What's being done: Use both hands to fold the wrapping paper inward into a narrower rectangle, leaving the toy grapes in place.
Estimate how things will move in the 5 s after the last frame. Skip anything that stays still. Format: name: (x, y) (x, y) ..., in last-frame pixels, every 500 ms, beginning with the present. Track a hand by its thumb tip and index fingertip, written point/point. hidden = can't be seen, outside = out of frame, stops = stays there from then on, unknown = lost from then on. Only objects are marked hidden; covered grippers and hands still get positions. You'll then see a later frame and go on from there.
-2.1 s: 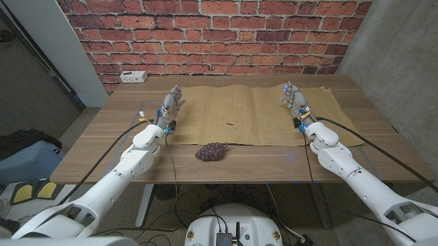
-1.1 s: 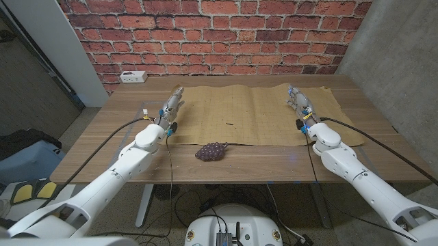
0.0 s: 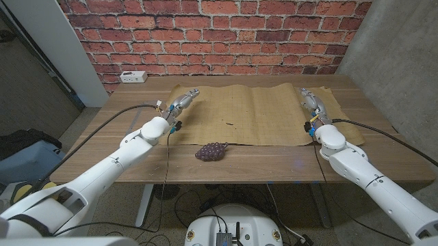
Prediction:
left robot hand: (192, 100)/(198, 91) (196, 100)/(203, 93) (200, 101)/(206, 95) (202, 102)/(208, 97) (205, 104)/(210, 99) (207, 106)/(212, 101) (208, 107)/(213, 103) stops
right robot hand: (302, 103)/(301, 90) (310, 103)/(306, 92) (317, 103)/(311, 95) (323, 104)/(320, 98) (330, 106)/(333, 102) (337, 108)/(346, 106) (344, 111)/(355, 110) (346, 118)/(356, 119) (348, 121)/(357, 122) (349, 123)/(357, 125) (348, 124)/(356, 127)

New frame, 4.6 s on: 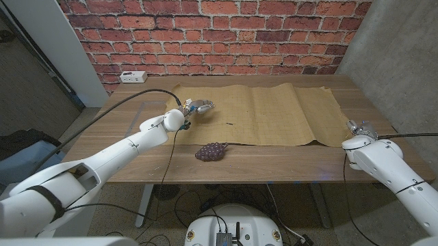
brown floral wrapping paper: (260, 115) (260, 114) (260, 114) (259, 114) (260, 113) (261, 110) (259, 107) (257, 104) (255, 104) (249, 103) (241, 102)
left robot hand: (209, 107)/(214, 105) (209, 107)/(215, 105) (209, 107)/(215, 105) (210, 107)/(215, 105) (209, 108)/(214, 105) (208, 108)/(213, 106) (208, 110)/(213, 108) (210, 114)/(213, 110) (211, 118)/(215, 109) stops
right robot hand: (349, 123)/(357, 125) (347, 124)/(356, 127) (346, 126)/(355, 130) (343, 129)/(352, 133) (342, 125)/(350, 126) (343, 118)/(351, 114) (338, 108)/(345, 105) (329, 98)/(336, 96) (320, 94)/(327, 92) (306, 94)/(312, 94) (293, 94)/(298, 99)

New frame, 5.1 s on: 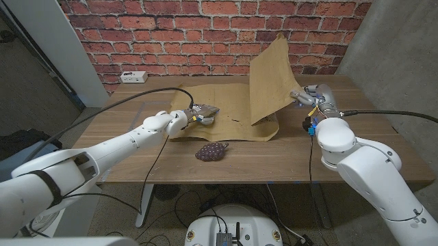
brown floral wrapping paper: (240, 102) (240, 98) (240, 96) (237, 99) (234, 103) (231, 105) (228, 108) (226, 109) (223, 110) (221, 111) (220, 111)
left robot hand: (214, 119)/(220, 109) (215, 120)/(220, 110) (216, 120)/(221, 110) (216, 120)/(221, 110) (217, 120)/(222, 110) (217, 120)/(222, 111) (218, 119)/(222, 111) (219, 115)/(221, 107) (218, 108)/(220, 102) (210, 92)/(210, 87) (197, 80)/(197, 73)
right robot hand: (291, 94)/(296, 100) (290, 89)/(293, 99) (290, 86)/(290, 98) (283, 92)/(285, 103) (273, 95)/(277, 104) (263, 95)/(267, 103) (254, 96)/(258, 102) (245, 96)/(249, 101) (237, 97)/(242, 100) (228, 98)/(232, 98) (214, 102)/(219, 101)

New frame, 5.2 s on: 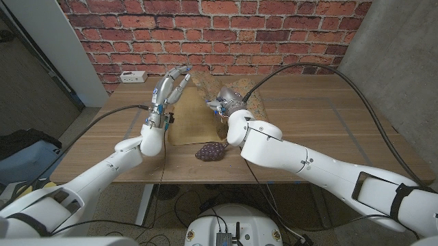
left robot hand: (190, 75)/(191, 67) (179, 75)/(182, 66) (177, 78)/(179, 70) (183, 85)/(185, 77) (194, 96)/(198, 88) (201, 105)/(203, 98) (206, 112)/(209, 107) (207, 114)/(210, 109) (207, 116)/(210, 112) stops
right robot hand: (207, 103)/(214, 103) (193, 97)/(203, 107) (195, 90)/(203, 103) (210, 94)/(219, 99) (227, 98)/(233, 98) (238, 102)/(245, 100) (246, 104)/(253, 101) (247, 107)/(257, 102) (249, 110)/(262, 104) (252, 114)/(267, 108) (259, 117)/(272, 112)

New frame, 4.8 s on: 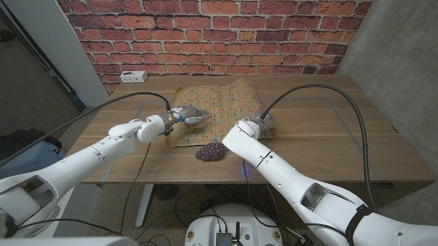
brown floral wrapping paper: (219, 113) (220, 114) (220, 114) (220, 114) (221, 114) (222, 115) (226, 114) (229, 113) (227, 112) (221, 112) (217, 113)
right robot hand: (255, 118)/(269, 113) (266, 116)/(278, 110) (271, 118)/(283, 113) (270, 121)/(282, 117) (267, 119)/(279, 116) (266, 115)/(276, 113) (266, 110)/(275, 108) (265, 107)/(275, 102) (261, 103)/(270, 97) (250, 100)/(258, 94) (239, 102)/(247, 97)

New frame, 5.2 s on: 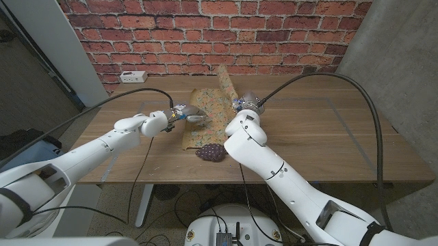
left robot hand: (205, 118)/(207, 115) (205, 118)/(207, 115) (205, 118)/(206, 114) (203, 111)/(204, 108) (202, 104)/(203, 101) (207, 92)/(201, 91) (195, 86)/(195, 79) (198, 98)/(202, 88) (205, 112)/(208, 102) (204, 121)/(209, 114) (204, 126)/(207, 120)
right robot hand: (235, 103)/(242, 98) (227, 107)/(232, 105) (219, 93)/(224, 112) (223, 93)/(227, 111) (228, 92)/(229, 110) (229, 90)/(232, 109) (232, 88)/(235, 105) (233, 86)/(238, 101) (233, 85)/(239, 98) (234, 85)/(240, 97) (233, 92)/(237, 94)

